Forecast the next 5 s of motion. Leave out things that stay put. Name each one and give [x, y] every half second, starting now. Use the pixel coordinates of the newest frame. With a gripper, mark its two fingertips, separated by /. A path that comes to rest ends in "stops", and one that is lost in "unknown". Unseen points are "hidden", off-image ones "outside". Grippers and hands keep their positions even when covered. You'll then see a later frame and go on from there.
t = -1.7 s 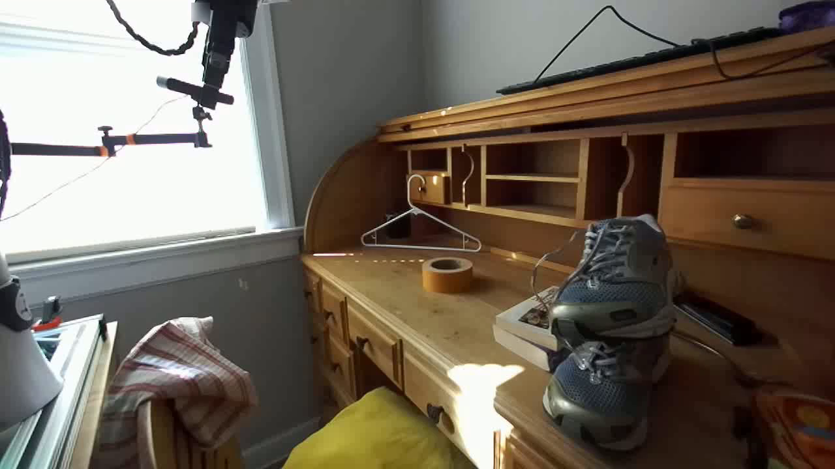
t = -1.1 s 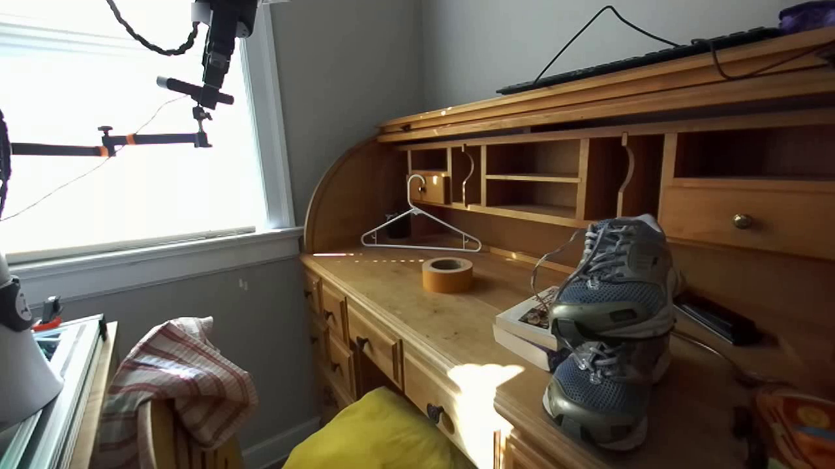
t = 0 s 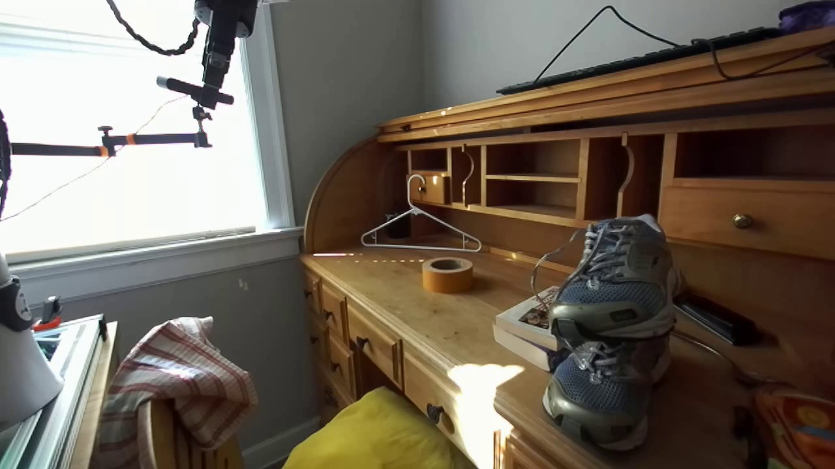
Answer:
gripper: [214, 87]/[209, 108] [229, 71]/[224, 96] [298, 43]/[285, 72] [361, 45]/[338, 68] [384, 42]/[359, 65] [390, 33]/[362, 56] [414, 26]/[381, 48] [444, 29]/[408, 48] [464, 46]/[429, 63] [477, 53]/[444, 69] [485, 63]/[454, 77]

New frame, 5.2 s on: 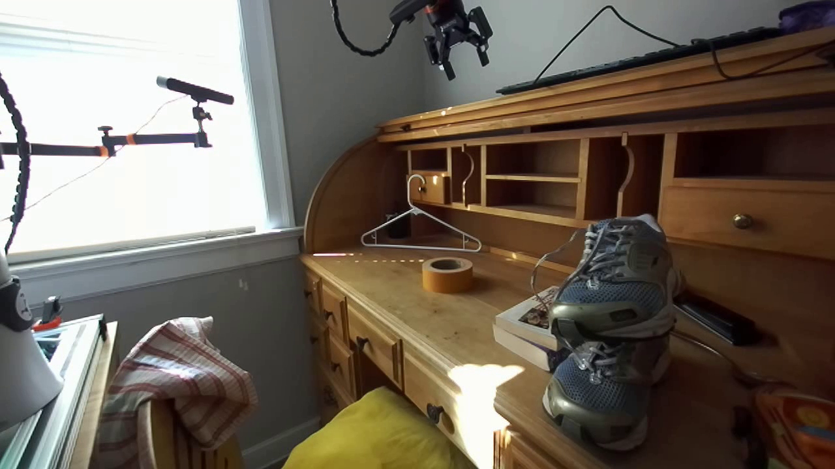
gripper: [486, 64]/[455, 78] [493, 66]/[461, 80] [496, 84]/[471, 93] [491, 86]/[484, 89] [497, 91]/[496, 91] [501, 88]/[500, 88] [506, 88]/[505, 88] stops

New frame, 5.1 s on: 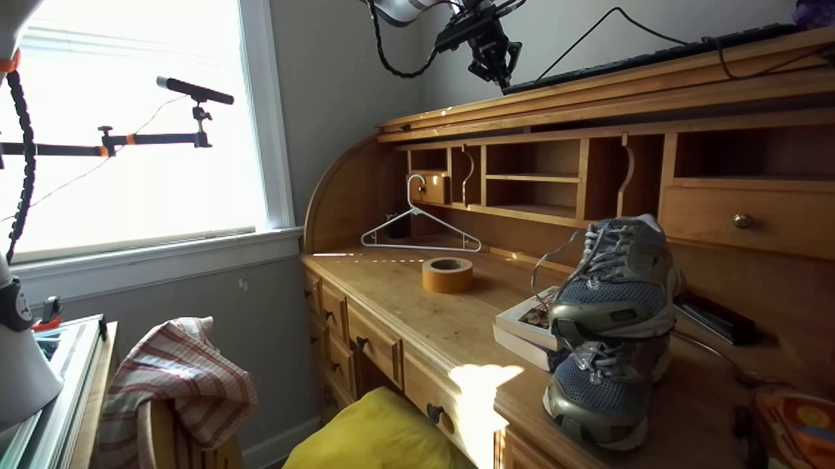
black keyboard: [648, 59] [655, 57] [662, 56] [669, 54] [675, 53] [680, 52] [684, 51] [688, 50] [692, 49] stops
gripper: [510, 92]/[509, 92] [513, 91]/[512, 92] [516, 91]/[515, 91] [519, 90]/[519, 90] [523, 89]/[523, 89] [527, 88]/[527, 88] [531, 87]/[530, 87] [534, 86]/[534, 86] [538, 85]/[538, 85] [544, 83]/[544, 83] [548, 82]/[548, 82]

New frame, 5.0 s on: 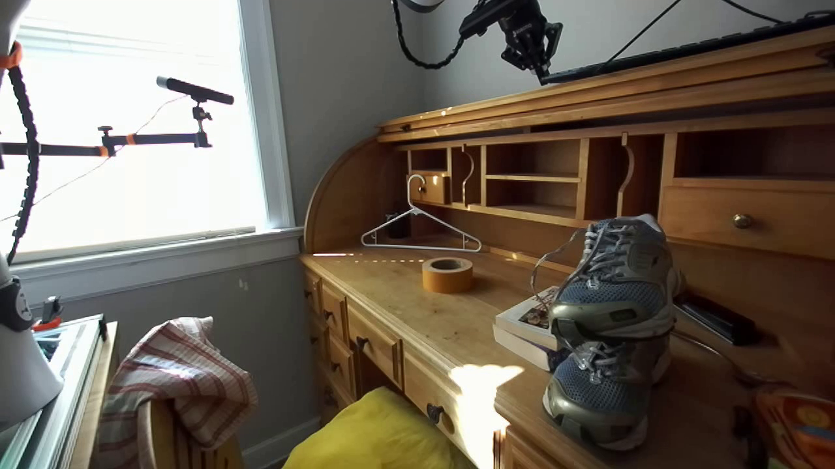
black keyboard: [698, 48] [702, 48] [705, 47] [709, 47] [713, 46] [717, 45] stops
gripper: [548, 82]/[548, 82] [554, 80]/[553, 81] [557, 79]/[557, 80] [561, 78]/[561, 79] [567, 77]/[566, 77] [572, 75]/[571, 75] [576, 73]/[576, 73] [580, 71]/[579, 71] [578, 60]/[577, 61] [535, 54]/[535, 54] [496, 66]/[479, 72]

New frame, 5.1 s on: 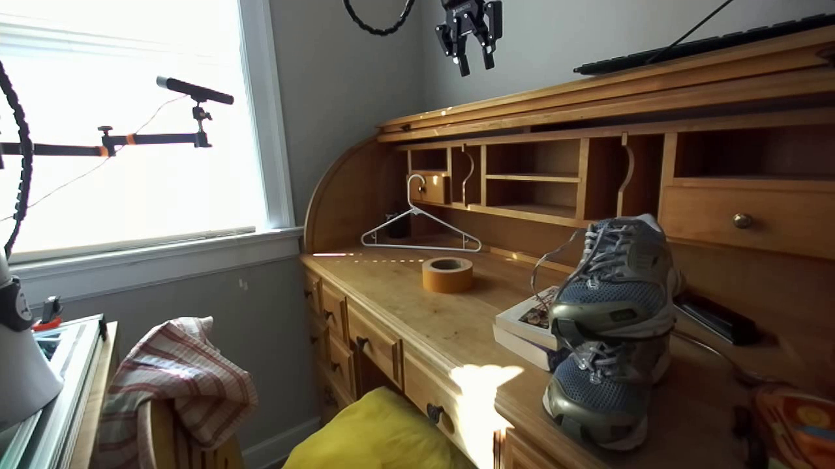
gripper: [492, 68]/[469, 75] [510, 74]/[469, 84] [531, 108]/[485, 118] [561, 140]/[508, 151] [563, 138]/[510, 149] [585, 167]/[528, 175] [615, 192]/[553, 197] [627, 210]/[565, 214] [627, 228]/[566, 229] [626, 243]/[565, 242] [614, 254]/[574, 252]

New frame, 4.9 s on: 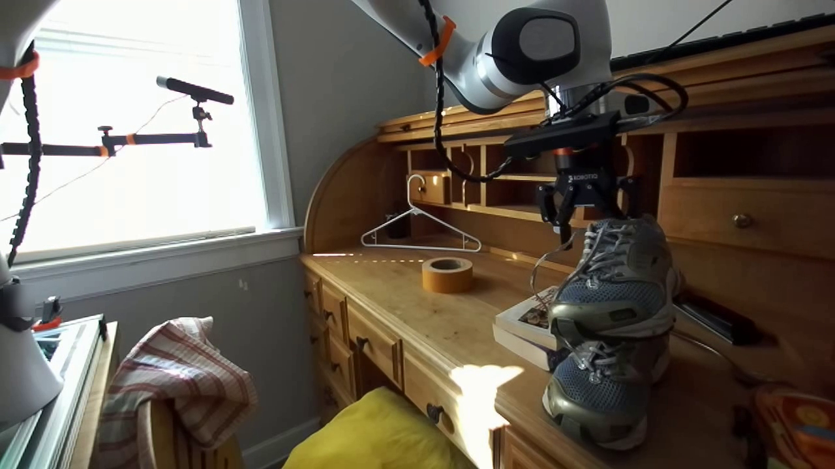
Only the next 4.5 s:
gray running shoe: [617, 280] [619, 279] [604, 267] [562, 229] [531, 187] [505, 149] [482, 119] [475, 90] [492, 75] [515, 62]
gripper: [619, 252]/[570, 250] [603, 257]/[589, 256] [596, 241]/[590, 241] [564, 202]/[559, 202] [533, 164]/[529, 164] [506, 136]/[502, 137] [477, 109]/[473, 110] [473, 81]/[469, 83] [489, 65]/[485, 66] [511, 50]/[507, 52]

